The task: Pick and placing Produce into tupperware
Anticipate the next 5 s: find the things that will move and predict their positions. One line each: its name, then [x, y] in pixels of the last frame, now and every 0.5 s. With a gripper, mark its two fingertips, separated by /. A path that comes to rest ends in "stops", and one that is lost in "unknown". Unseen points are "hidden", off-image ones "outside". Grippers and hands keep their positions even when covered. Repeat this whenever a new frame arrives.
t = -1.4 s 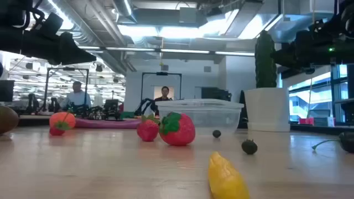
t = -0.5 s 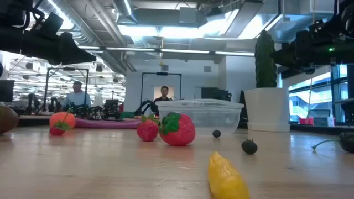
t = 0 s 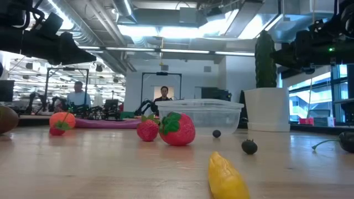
robot's right gripper: [269, 56]/[273, 61] [269, 56]/[273, 61] [269, 56]/[273, 61] [269, 55]/[273, 61] [272, 44]/[273, 49] [263, 10]/[261, 17] [259, 22]/[256, 32] [300, 51]/[305, 61] outside outside outside

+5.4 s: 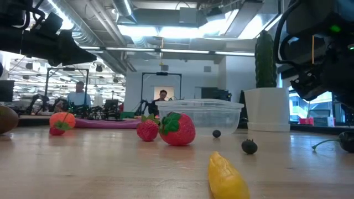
small red berry: hidden [348, 117] hidden hidden hidden [198, 124] [197, 127] stops
robot's right gripper: outside [344, 118]/[345, 122] [216, 31]/[216, 39] [188, 64]/[189, 68] [195, 111]/[196, 113] [197, 121]/[198, 123] [196, 117]/[199, 120] [208, 39]/[211, 49] [237, 41]/[242, 52] [245, 81]/[250, 90] [223, 114]/[232, 117]

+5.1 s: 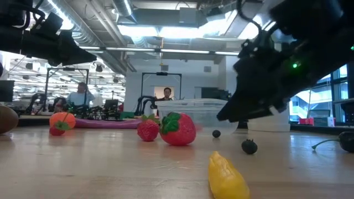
dark blueberry: [217, 134] [217, 134] [217, 134] hidden hidden hidden hidden hidden hidden hidden [213, 127]
robot's right gripper: [217, 119]/[227, 121] [213, 136]/[226, 136] [211, 137]/[221, 137] [212, 137]/[220, 137] [213, 139]/[219, 138] [217, 143]/[219, 143] [239, 81]/[239, 86] [195, 54]/[196, 56] [201, 100]/[202, 101] [209, 127]/[211, 127] [207, 126]/[212, 127]

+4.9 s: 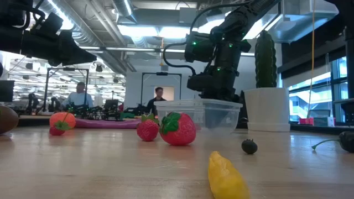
dark cherry with green stem: [347, 142] [347, 142] [347, 142] [347, 142] [347, 142] [347, 142] [346, 142] [344, 142] [340, 134] [265, 56] [206, 33]
robot's right gripper: [207, 126]/[212, 127] [196, 100]/[203, 103] [238, 15]/[237, 26] [346, 63]/[328, 73] outside/[349, 119] outside/[344, 146] outside/[341, 153] outside/[346, 154] outside/[345, 153] [261, 50]/[257, 58] [199, 16]/[201, 21]

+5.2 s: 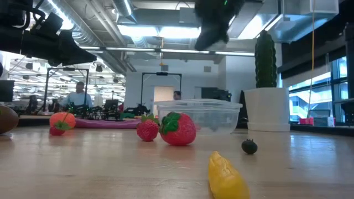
dark cherry with green stem: [200, 45] [203, 100] [204, 116] [205, 124] stops
robot's right gripper: [196, 47]/[199, 50] [195, 105]/[197, 106] [202, 117]/[205, 118] [204, 126]/[206, 126] [203, 126]/[206, 126] [194, 112]/[199, 113] [190, 4]/[186, 17] [227, 16]/[207, 30] [234, 41]/[211, 61] [253, 93]/[231, 101] [248, 137]/[227, 136]

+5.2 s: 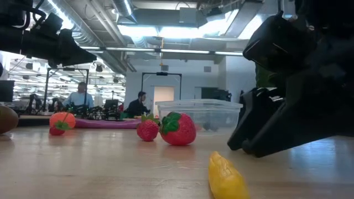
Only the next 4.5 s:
dark blueberry: [249, 147] [246, 146] [245, 146] [245, 146] hidden hidden hidden hidden hidden [194, 120]
robot's right gripper: [250, 155]/[229, 150] [250, 166]/[237, 161] [261, 175]/[248, 169] [259, 174]/[253, 172] [211, 48]/[210, 51] outside [192, 67]/[193, 68] [193, 113]/[194, 113] [194, 120]/[195, 120] [193, 120]/[196, 120]

